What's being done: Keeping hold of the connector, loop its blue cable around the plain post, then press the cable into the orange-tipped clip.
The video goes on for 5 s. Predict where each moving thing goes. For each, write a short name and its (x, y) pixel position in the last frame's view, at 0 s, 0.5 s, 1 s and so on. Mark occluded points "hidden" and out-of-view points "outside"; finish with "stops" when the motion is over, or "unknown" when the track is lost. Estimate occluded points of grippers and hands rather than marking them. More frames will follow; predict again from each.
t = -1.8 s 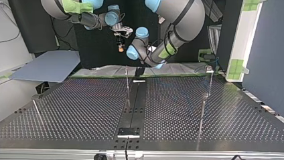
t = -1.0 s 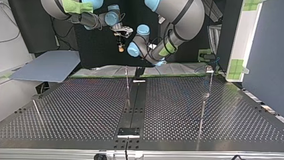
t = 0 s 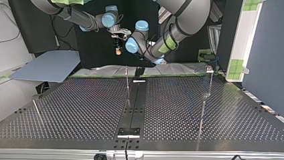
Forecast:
thin blue cable with connector: (180, 84) (179, 83) (178, 83) (177, 85) (176, 86) (175, 87) (175, 87) (176, 87) (175, 88) (174, 90) (173, 90)
robot's left gripper: (142, 59) (141, 56) (139, 59) (136, 67) (136, 69) (136, 73) (136, 75) (137, 70) (139, 72) (135, 82) (136, 83)
robot's right gripper: (120, 51) (117, 53) (114, 56) (110, 59) (108, 61) (107, 64) (107, 67) (108, 64) (108, 66) (108, 70) (106, 73)

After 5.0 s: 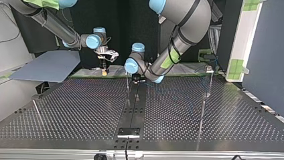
thin blue cable with connector: (173, 90) (173, 90) (173, 88) (173, 86) stops
robot's left gripper: (136, 83) (136, 83) (138, 79) (141, 69) (137, 66) (129, 61) (132, 57) (134, 57) (132, 60) (129, 61) (129, 62)
robot's right gripper: (106, 73) (105, 73) (102, 73) (98, 72) stops

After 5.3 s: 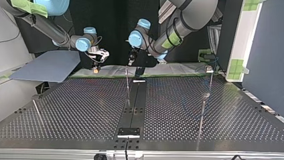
robot's left gripper: (130, 62) (131, 63) (134, 60) (135, 60) (136, 57) (140, 49) (145, 41) (153, 34) stops
robot's right gripper: (97, 70) (97, 70) (97, 70) (98, 70) (99, 70) (98, 71) (89, 74) (88, 76) stops

